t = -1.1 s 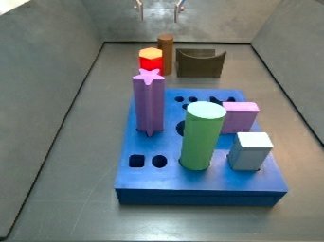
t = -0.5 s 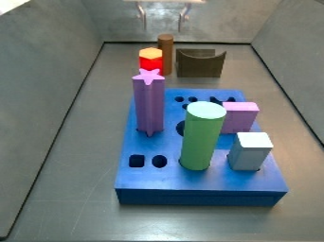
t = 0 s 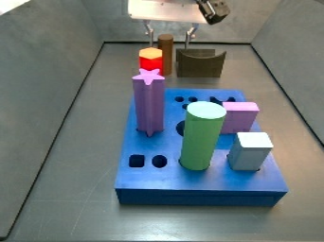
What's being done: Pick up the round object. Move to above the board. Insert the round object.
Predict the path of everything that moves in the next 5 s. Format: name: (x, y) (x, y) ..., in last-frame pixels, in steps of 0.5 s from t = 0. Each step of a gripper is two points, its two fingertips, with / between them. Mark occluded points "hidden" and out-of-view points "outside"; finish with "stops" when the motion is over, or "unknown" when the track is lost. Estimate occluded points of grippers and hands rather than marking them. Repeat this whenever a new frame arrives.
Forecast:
brown cylinder: (165, 55) (168, 55) (165, 53) (162, 50) (152, 35) (136, 12) (131, 2) (131, 0) (138, 0) (149, 0) (159, 3)
gripper: (185, 49)/(155, 47) (175, 53)/(162, 52) (172, 52)/(159, 51) (171, 51)/(158, 50) (160, 32)/(147, 32) (143, 5)/(129, 5) outside outside outside outside outside

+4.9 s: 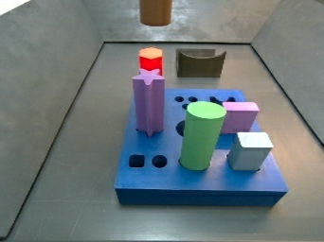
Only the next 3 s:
brown cylinder: (155, 0) (173, 16) (189, 41) (198, 75) (198, 93) (192, 100) (189, 105)
gripper: outside (193, 1)/outside (209, 36)/(179, 34) (218, 76)/(192, 75) (212, 99)/(188, 98) (210, 101)/(186, 99) (199, 112)/(176, 109)

